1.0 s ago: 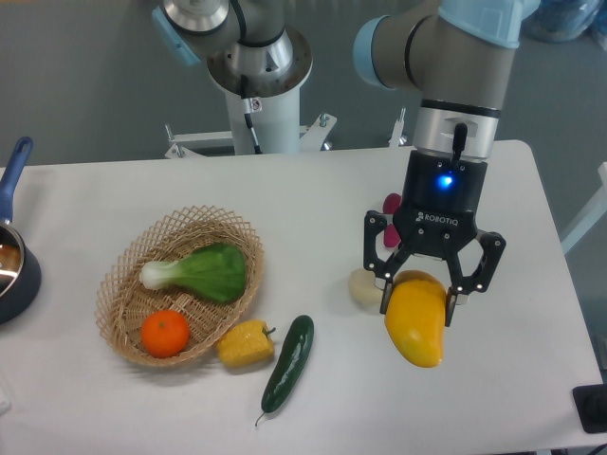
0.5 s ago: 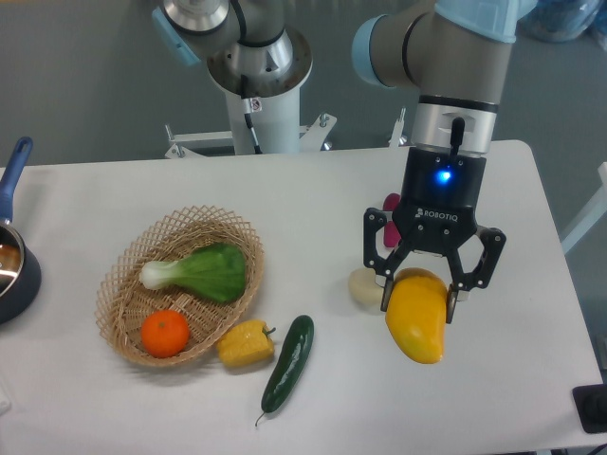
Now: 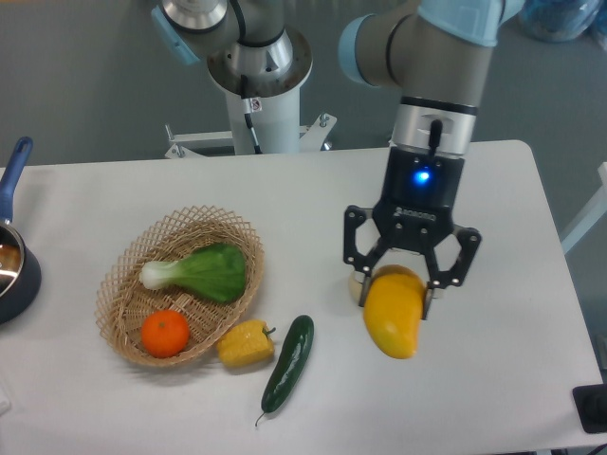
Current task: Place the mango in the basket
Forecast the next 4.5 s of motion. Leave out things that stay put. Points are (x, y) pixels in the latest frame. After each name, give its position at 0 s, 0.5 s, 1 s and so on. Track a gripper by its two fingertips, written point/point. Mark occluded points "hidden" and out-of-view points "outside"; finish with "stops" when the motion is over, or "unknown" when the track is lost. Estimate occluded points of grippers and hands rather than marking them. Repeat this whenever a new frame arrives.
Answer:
yellow mango: (394, 312) (280, 301) (163, 270) (155, 260) (151, 253) (153, 253) (157, 254) (166, 244) stops
gripper: (416, 314)/(380, 308) (305, 307)/(275, 297) (188, 279)/(166, 264) (171, 270)/(155, 255) (180, 261)/(164, 246) (183, 262)/(165, 244) (188, 267)/(158, 238) (190, 273)/(154, 240) (260, 254)/(206, 235) (404, 186)/(343, 183)

